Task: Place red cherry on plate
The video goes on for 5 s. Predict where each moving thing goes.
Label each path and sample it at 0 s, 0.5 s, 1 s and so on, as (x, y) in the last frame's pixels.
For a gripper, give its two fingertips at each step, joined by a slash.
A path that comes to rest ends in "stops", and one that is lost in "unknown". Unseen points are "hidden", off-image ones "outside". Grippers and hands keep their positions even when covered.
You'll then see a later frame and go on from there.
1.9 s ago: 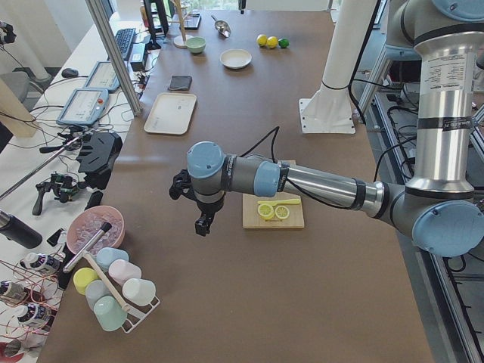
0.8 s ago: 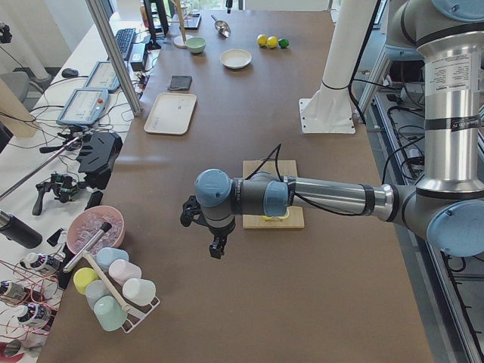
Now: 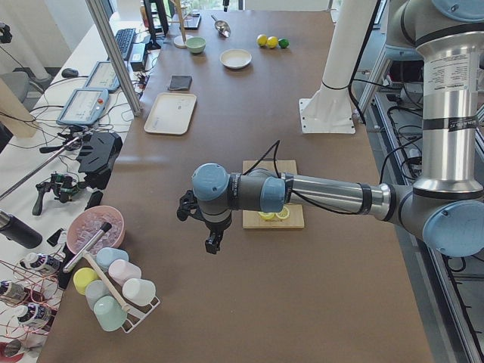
cream round plate: (235, 58) (235, 58) (235, 58) (235, 58) (235, 58) (235, 58) (235, 58) (234, 60) (227, 69) (223, 79) (229, 93)
robot's left gripper: (216, 248)/(226, 223) (213, 246)/(223, 221) (213, 239)/(223, 215) (216, 233)/(226, 208) (218, 212)/(226, 188) (224, 196)/(228, 174) (226, 192)/(229, 169) (231, 180)/(232, 159) (248, 169)/(247, 150) (262, 180)/(261, 164) (267, 184)/(267, 169)
robot's right gripper: (227, 15)/(226, 9) (227, 15)/(226, 9) (231, 21)/(228, 17) (232, 33)/(229, 29) (228, 47)/(226, 43) (230, 53)/(228, 49) (232, 55)/(231, 52) (232, 55)/(231, 55) (225, 59)/(225, 59) (228, 75)/(228, 75) (235, 90)/(235, 90)

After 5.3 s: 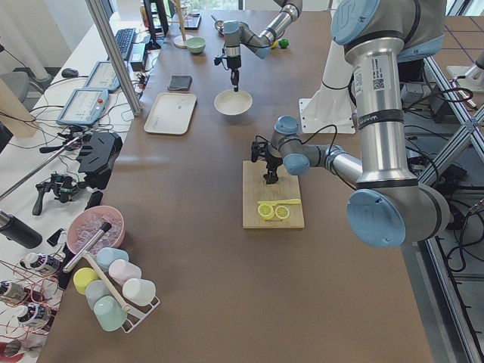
cream round plate: (233, 102) (236, 108) stops
dark red cherry pair: (271, 178) (271, 178) (271, 178) (264, 155) (257, 130) (250, 117) (245, 109) (241, 113) stops
robot's left gripper: (268, 184)/(268, 170) (267, 183)/(267, 172) (266, 181)/(267, 176) (264, 168)/(264, 166) (254, 128)/(254, 126) (246, 108)/(246, 106) (240, 110)/(240, 104) (224, 114)/(225, 102) (189, 142)/(198, 128) (186, 192)/(198, 175) (198, 217)/(207, 197)
robot's right gripper: (239, 96)/(239, 96) (241, 100)/(241, 100) (239, 100)/(241, 98) (228, 83)/(231, 80) (216, 44)/(219, 44) (219, 28)/(220, 28) (219, 19)/(221, 19) (223, 20)/(226, 20) (227, 25)/(230, 23) (232, 23)/(232, 19) (234, 20)/(235, 15)

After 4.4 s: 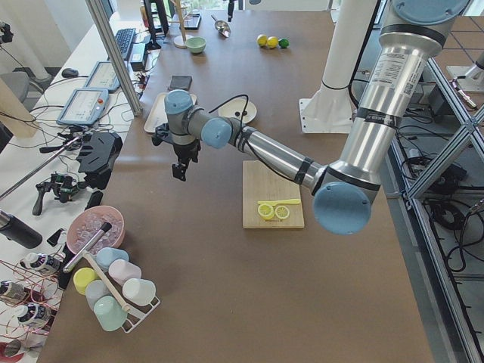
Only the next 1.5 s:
robot's left gripper: (184, 181)/(195, 164) (196, 213)/(205, 193) (203, 223)/(210, 201) (209, 237)/(214, 213)

